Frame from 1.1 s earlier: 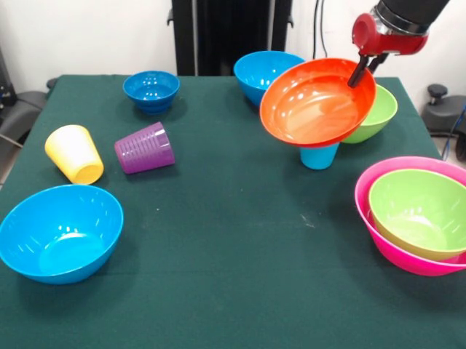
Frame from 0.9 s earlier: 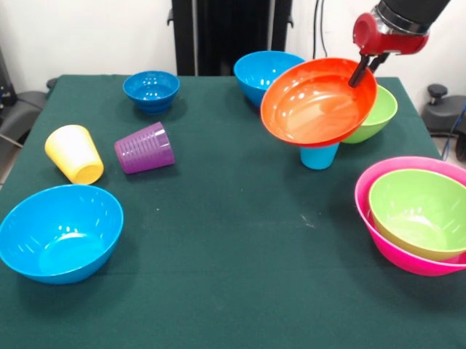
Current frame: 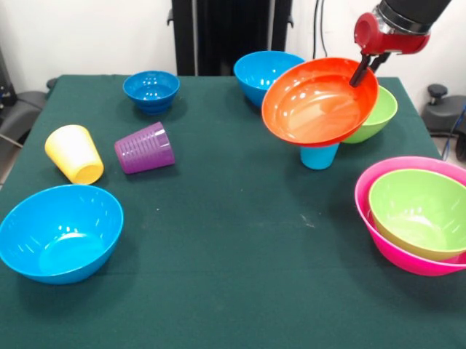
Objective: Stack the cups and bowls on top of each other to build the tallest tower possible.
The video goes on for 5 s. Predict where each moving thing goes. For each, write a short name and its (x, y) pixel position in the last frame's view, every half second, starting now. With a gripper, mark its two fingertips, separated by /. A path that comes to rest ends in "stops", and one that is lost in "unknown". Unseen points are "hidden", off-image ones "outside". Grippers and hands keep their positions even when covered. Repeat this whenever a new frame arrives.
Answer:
orange bowl: (320, 103) (304, 142) (292, 175) (291, 182) stops
gripper: (362, 87)/(362, 87) (371, 87)/(351, 87) (371, 87)/(351, 87) (371, 87)/(351, 87) (371, 87)/(351, 87) (370, 88)/(350, 88) (360, 99)/(339, 100) (338, 110)/(315, 110) (336, 111)/(313, 111) (337, 112)/(314, 111) (338, 115)/(315, 116)

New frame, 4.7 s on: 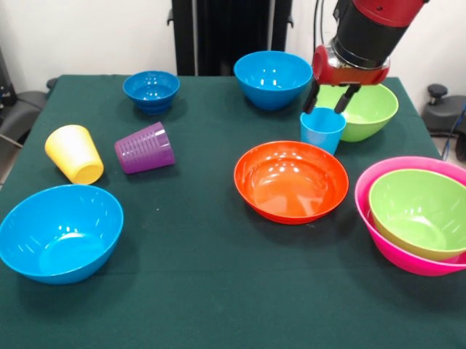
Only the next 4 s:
gripper: (338, 115)/(315, 115) (338, 115)/(316, 116) (338, 116)/(315, 116) (338, 116)/(315, 116) (338, 116)/(315, 116) (340, 119)/(317, 119) (342, 124)/(319, 124) stops

